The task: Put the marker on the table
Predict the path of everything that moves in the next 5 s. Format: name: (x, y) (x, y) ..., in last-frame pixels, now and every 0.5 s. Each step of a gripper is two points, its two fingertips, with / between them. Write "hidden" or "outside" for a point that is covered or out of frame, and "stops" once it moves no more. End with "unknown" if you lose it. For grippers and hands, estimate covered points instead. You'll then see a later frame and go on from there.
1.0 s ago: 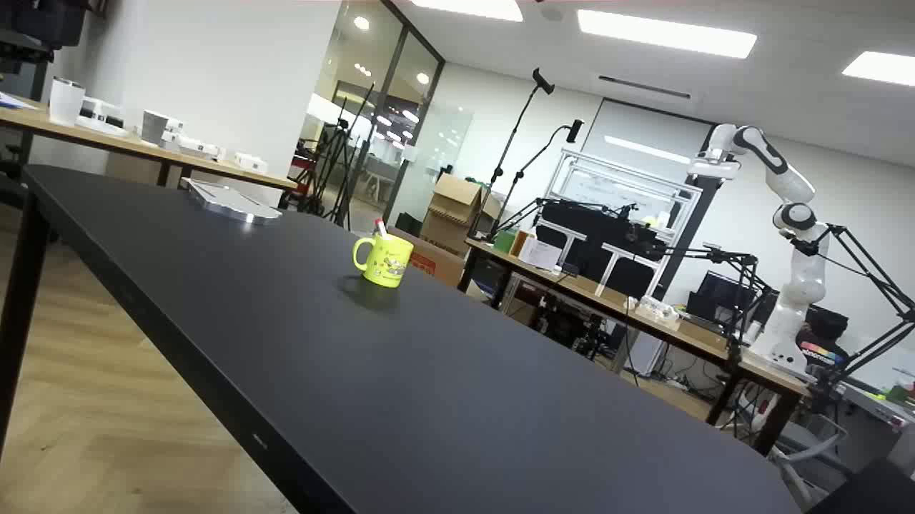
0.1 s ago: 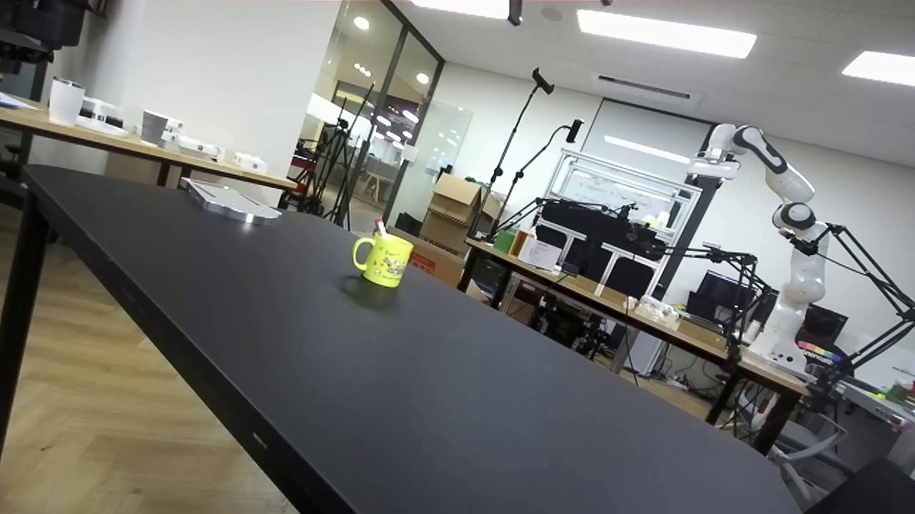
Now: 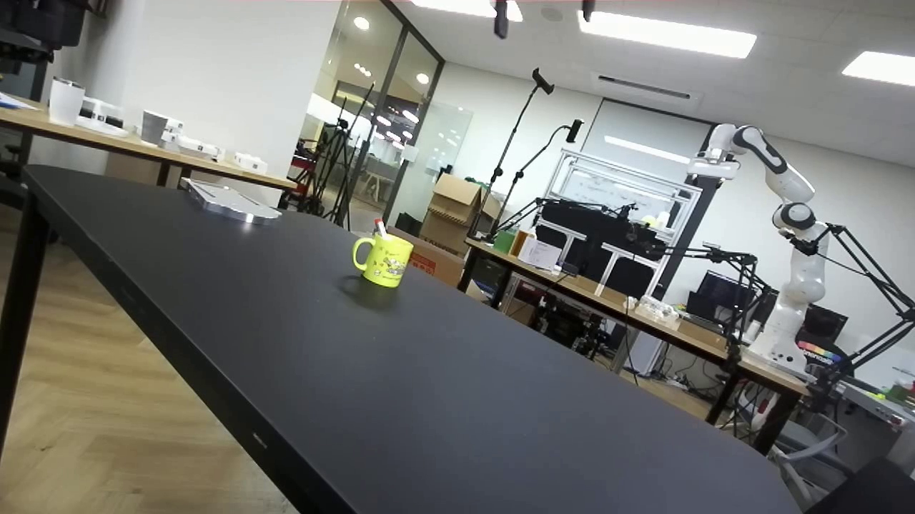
marker with red cap: (387, 250) (387, 250) (387, 250) (387, 250) (387, 250) (387, 250) (387, 250) (387, 249) (387, 249) (397, 229) (426, 178)
black two-finger gripper: (500, 37)/(586, 20) (397, 89)/(456, 92) (382, 99)/(437, 101) (381, 127)/(432, 128) (381, 156)/(426, 155) (377, 185)/(418, 181) (369, 210)/(406, 206) (373, 219)/(398, 216) (377, 229)/(390, 227) (388, 210)/(399, 209) (419, 158)/(430, 157)

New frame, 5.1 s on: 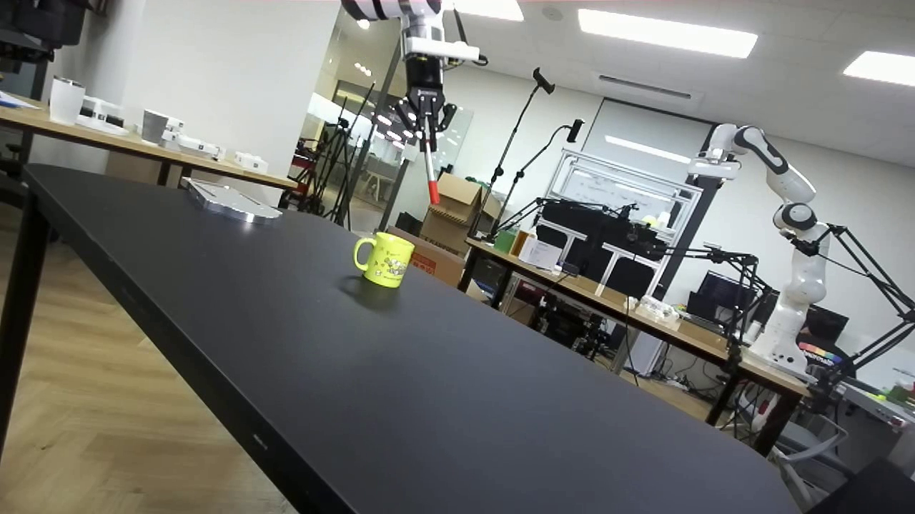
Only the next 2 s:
marker with red cap: (430, 171) (429, 210) (412, 252) (375, 299) (372, 311)
black two-finger gripper: (423, 151)/(435, 150) (425, 187)/(438, 189) (412, 228)/(426, 233) (378, 278)/(392, 284) (378, 266)/(403, 275)

